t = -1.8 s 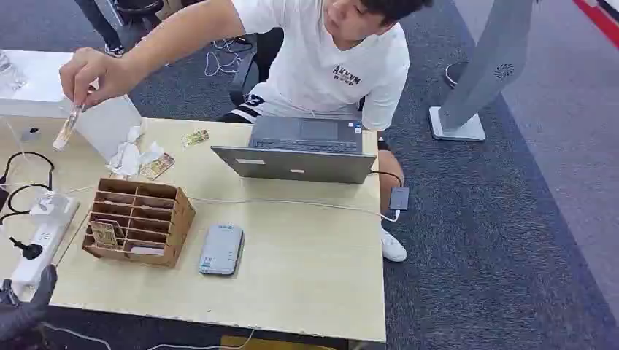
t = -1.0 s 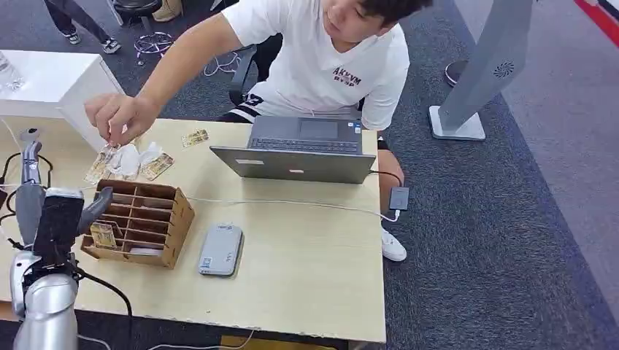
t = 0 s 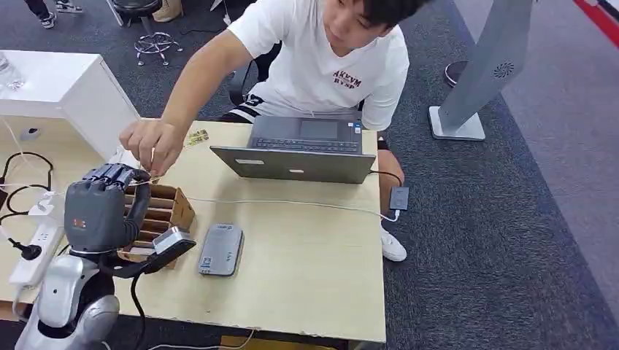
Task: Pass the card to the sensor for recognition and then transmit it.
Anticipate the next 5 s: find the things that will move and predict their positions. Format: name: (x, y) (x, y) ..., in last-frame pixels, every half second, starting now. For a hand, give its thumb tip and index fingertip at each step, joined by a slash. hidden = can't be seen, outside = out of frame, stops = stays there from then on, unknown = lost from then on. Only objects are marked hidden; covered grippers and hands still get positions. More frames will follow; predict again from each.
gold printed card: (141, 182) (159, 191) (176, 200) (193, 212) (208, 225) (215, 234) (216, 239) (196, 162) (173, 94) (148, 60) (178, 93)
gray robot hand: (143, 183)/(143, 174) (162, 193)/(160, 184) (180, 203)/(177, 193) (198, 215)/(195, 205) (212, 228)/(210, 218) (218, 238)/(216, 228) (220, 243)/(218, 233) (199, 167)/(198, 158) (172, 98)/(169, 87) (152, 65)/(147, 52) (161, 127)/(150, 98)
human hand on the left: (159, 173)/(148, 170) (202, 117)/(192, 113) (245, 61)/(237, 57) (252, 34)/(250, 38) (248, 20)/(252, 29) (244, 20)/(249, 28) (243, 28)/(248, 35) (245, 30)/(256, 44) (171, 80)/(174, 101) (153, 51)/(152, 66) (187, 71)/(184, 82)
human hand on the right: outside outside (272, 106)/(257, 109) (275, 89)/(266, 99) (284, 67)/(275, 80) (296, 52)/(280, 63) (305, 49)/(281, 61) (322, 42)/(295, 53) (327, 43)/(297, 54) (331, 62)/(300, 77) (327, 60)/(297, 74)

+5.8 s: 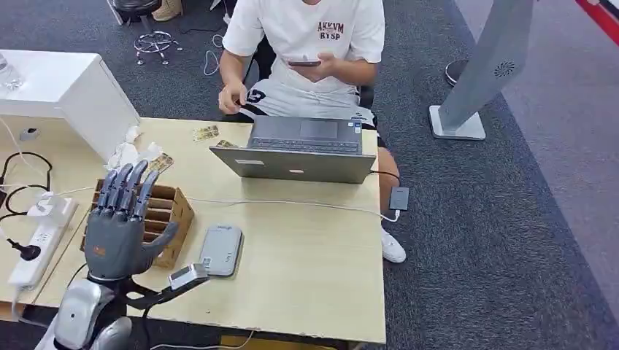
gold card in clear sleeve: hidden hidden (104, 234) hidden hidden (109, 236) (130, 239) (132, 210) (123, 141) (126, 114) (135, 120)
gray robot hand: (175, 225)/(156, 172) (162, 249)/(150, 192) (150, 273)/(144, 213) (139, 271)/(131, 211) (135, 262)/(127, 219) (130, 249)/(128, 236) (127, 242)/(126, 232) (118, 216)/(120, 205) (118, 145)/(116, 135) (127, 118)/(116, 106) (123, 149)/(108, 124)
human hand on the left: (243, 102)/(235, 109) (262, 77)/(261, 89) (280, 53)/(287, 70) (284, 44)/(286, 64) (282, 42)/(287, 62) (281, 41)/(286, 61) (263, 47)/(272, 64) (210, 73)/(212, 89) (152, 115)/(155, 134) (128, 109)/(133, 123) (132, 112)/(135, 123)
human hand on the right: (321, 56)/(293, 68) (312, 57)/(291, 68) (304, 57)/(288, 68) (304, 50)/(286, 61) (306, 48)/(287, 60) (307, 47)/(287, 58) (314, 44)/(288, 50) (326, 40)/(297, 43) (322, 57)/(295, 63) (317, 68)/(289, 73) (311, 80)/(289, 83)

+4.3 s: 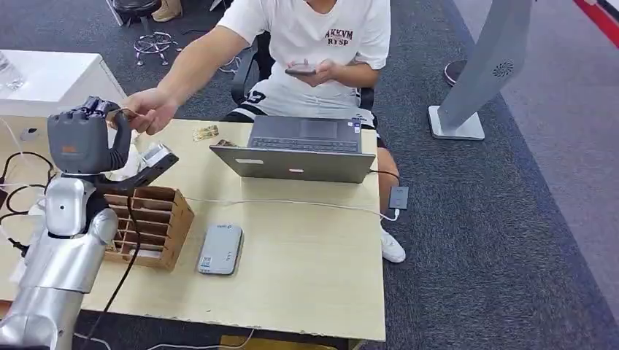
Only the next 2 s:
gold card in clear sleeve: (123, 113) (131, 114) (142, 129) (144, 174) (142, 241)
gray robot hand: (121, 115)/(114, 106) (135, 123)/(120, 105) (104, 188)/(90, 152) outside outside
human hand on the left: (126, 108)/(133, 126) (131, 109)/(134, 120) (133, 116)/(136, 127) (136, 163)/(134, 174) (138, 237)/(130, 247)
human hand on the right: (319, 66)/(290, 72) (314, 73)/(288, 75) (307, 90)/(290, 93) (306, 103)/(295, 106) (309, 111)/(301, 115)

